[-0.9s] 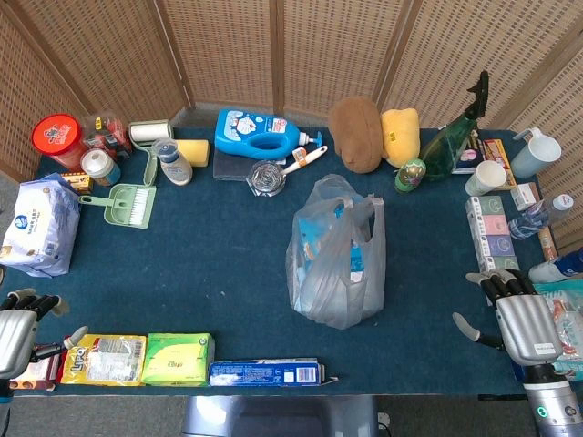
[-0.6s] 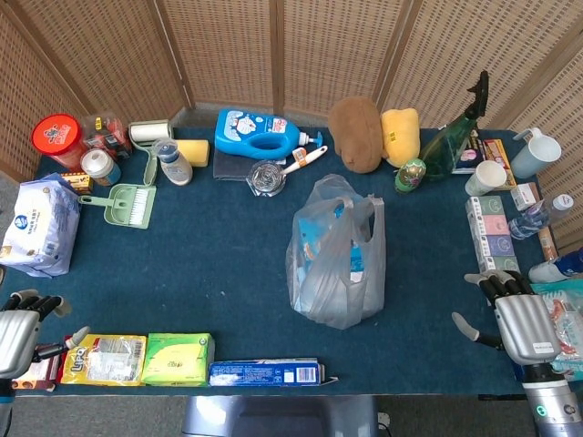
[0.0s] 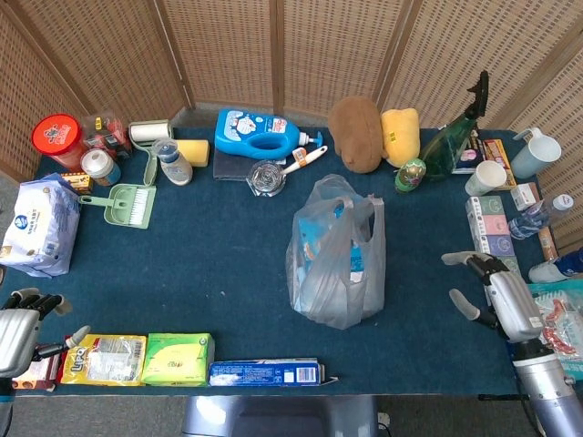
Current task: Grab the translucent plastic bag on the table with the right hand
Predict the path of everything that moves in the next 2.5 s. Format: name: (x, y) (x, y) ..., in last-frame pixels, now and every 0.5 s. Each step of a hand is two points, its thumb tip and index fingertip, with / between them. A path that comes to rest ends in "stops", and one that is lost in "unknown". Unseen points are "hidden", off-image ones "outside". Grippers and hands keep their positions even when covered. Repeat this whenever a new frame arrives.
translucent plastic bag: (336, 255) (336, 255) (335, 256) (334, 256) (332, 255) (326, 245)
right robot hand: (452, 291)/(443, 259) (427, 238)/(396, 220) (387, 226)/(355, 213) (364, 223)/(328, 217) (350, 192)/(296, 208) (365, 150)/(332, 178)

